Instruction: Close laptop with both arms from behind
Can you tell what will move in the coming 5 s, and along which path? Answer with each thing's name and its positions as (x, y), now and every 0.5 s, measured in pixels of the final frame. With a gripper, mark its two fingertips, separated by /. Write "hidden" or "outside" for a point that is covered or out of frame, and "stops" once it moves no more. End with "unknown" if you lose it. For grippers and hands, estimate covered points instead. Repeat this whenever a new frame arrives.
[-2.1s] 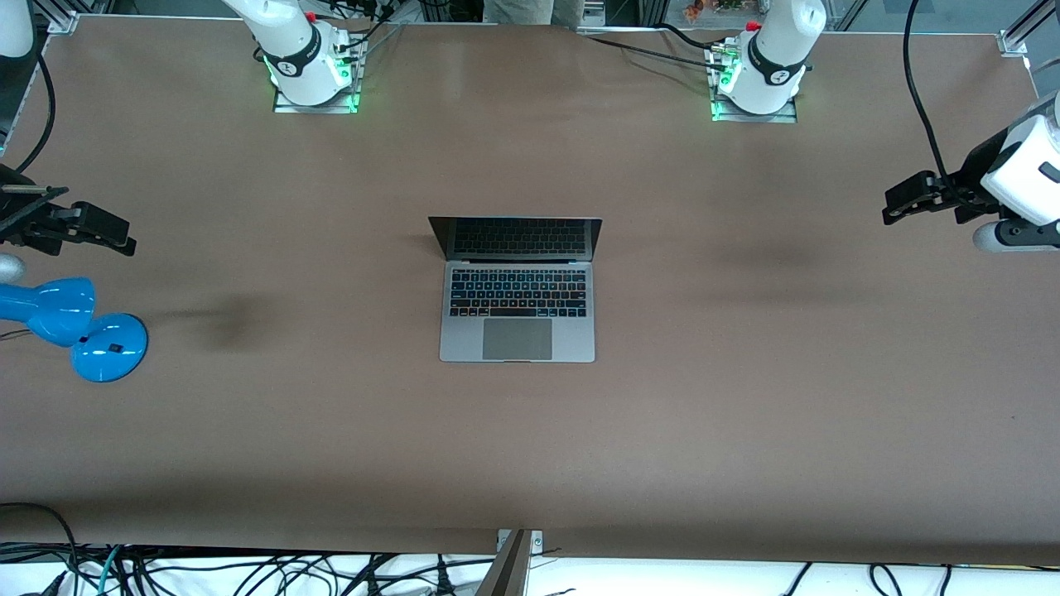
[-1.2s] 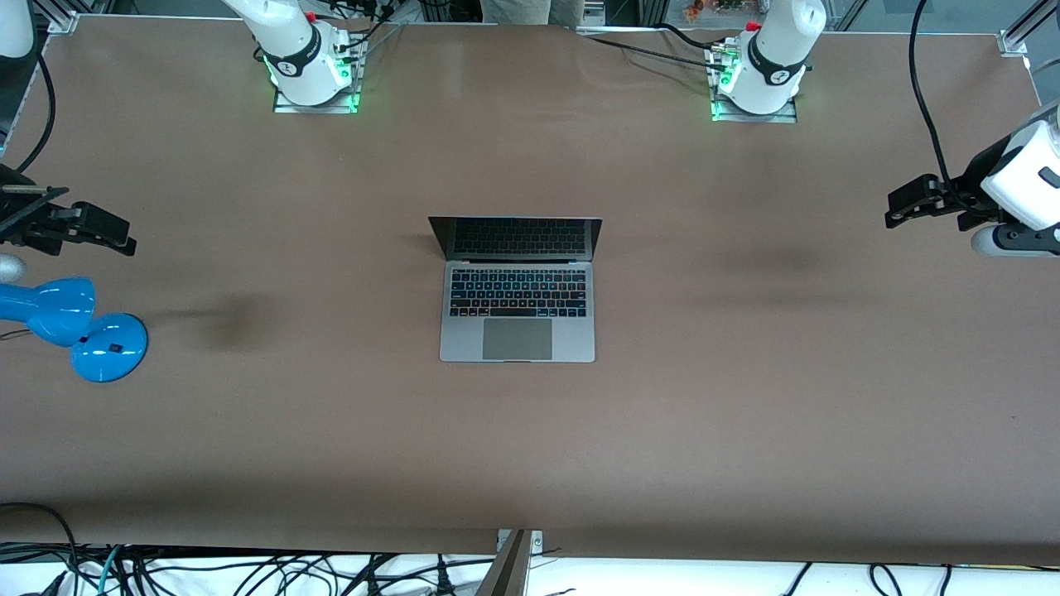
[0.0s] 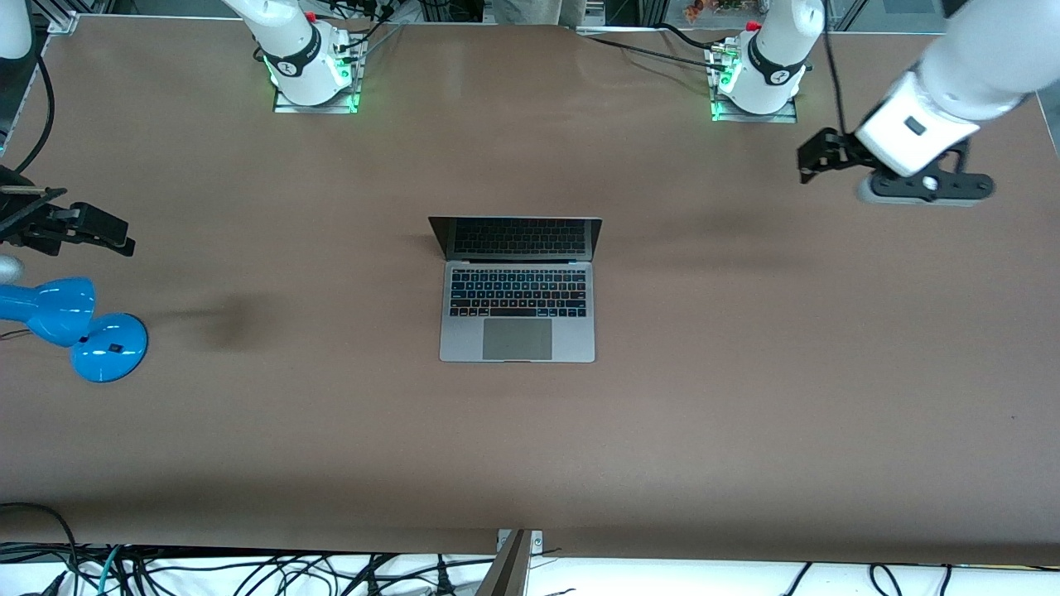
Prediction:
robot's left gripper: (802, 177)/(868, 179) (723, 164)/(786, 163) (659, 160)/(718, 157) (630, 162)/(680, 157) (620, 154)/(630, 152) (599, 171)/(600, 171) (582, 186)/(583, 186) (576, 196)/(577, 196) (575, 205)/(576, 205) (573, 222)/(573, 222) (579, 236)/(579, 236)
robot's right gripper: (62, 250)/(130, 250) (129, 249)/(195, 241) (236, 231)/(297, 228) (341, 216)/(396, 214) (407, 207)/(444, 204) (446, 203)/(458, 202) (466, 196)/(473, 195) (469, 199)/(475, 198) (474, 206)/(475, 205) (469, 217)/(469, 217) (466, 237)/(466, 237)

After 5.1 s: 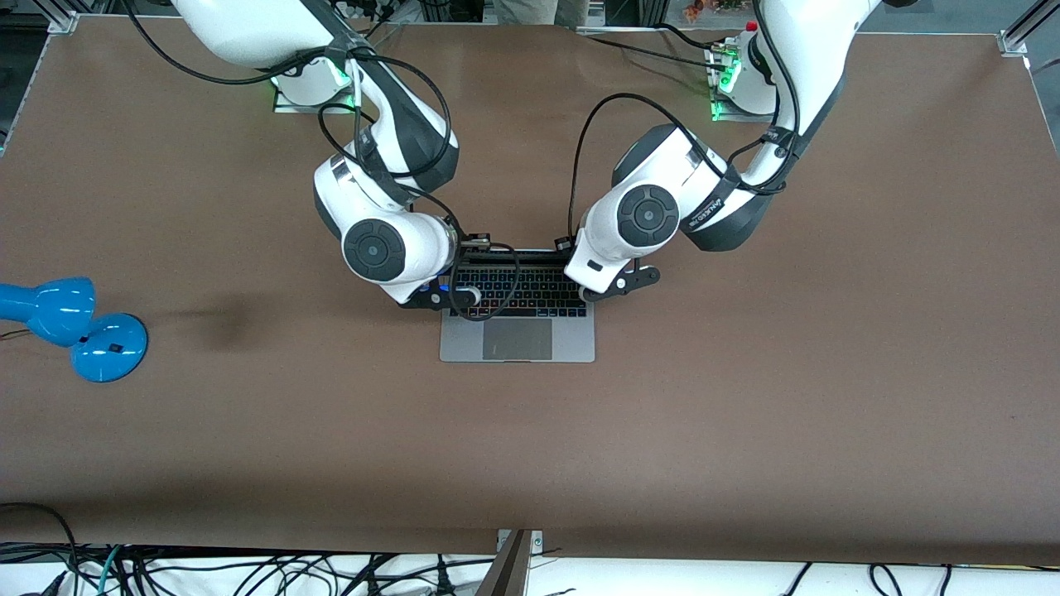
robot's left gripper: (581, 242)/(581, 242) (584, 258)/(584, 258) (584, 272)/(584, 271) (582, 284)/(582, 284) (580, 300)/(580, 299) (579, 307)/(579, 307) (579, 312)/(580, 312) (580, 319)/(581, 319) (580, 322)/(580, 321) (579, 323)/(580, 322) (590, 321)/(616, 311)
robot's right gripper: (465, 242)/(466, 242) (464, 262)/(464, 262) (465, 283)/(466, 283) (461, 299)/(461, 299) (462, 314)/(462, 314) (457, 330)/(458, 330) (456, 342)/(457, 342) (457, 348)/(457, 347) (457, 348)/(457, 348) (452, 351)/(466, 348) (394, 357)/(439, 349)

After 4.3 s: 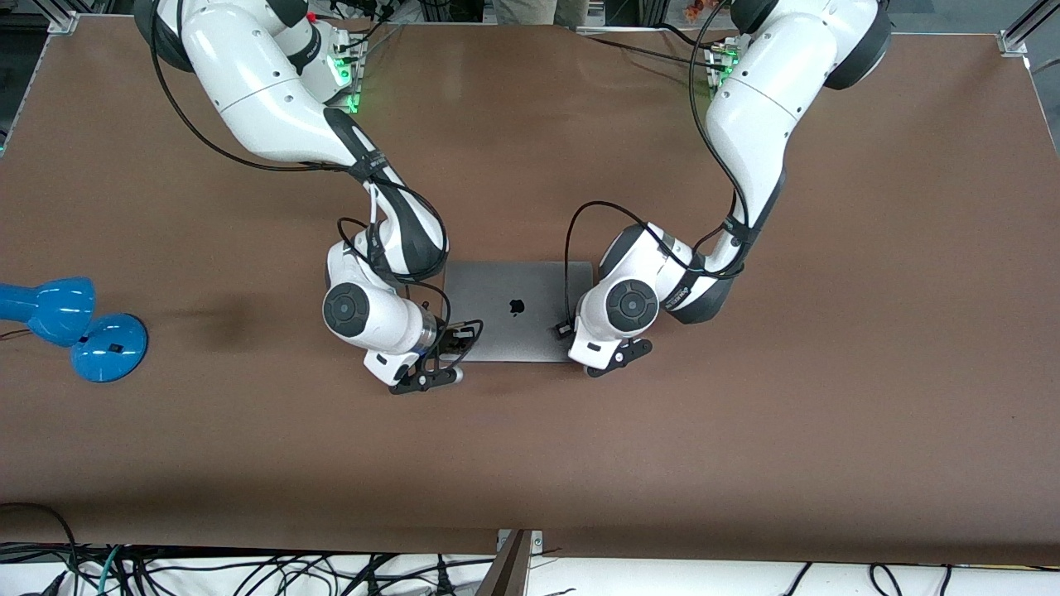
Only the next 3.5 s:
robot's left gripper: (579, 322)/(580, 321) (582, 333)/(593, 328) (601, 285)/(648, 271) (685, 225)/(742, 215) (771, 192)/(833, 186) (833, 185)/(898, 185) (867, 180)/(935, 180) (877, 195)/(946, 195)
robot's right gripper: (459, 350)/(462, 349) (424, 359)/(456, 353) (332, 342)/(382, 335) (199, 308)/(262, 306) (105, 282)/(172, 286) (85, 265)/(154, 265) (57, 257)/(129, 255) (64, 248)/(131, 246)

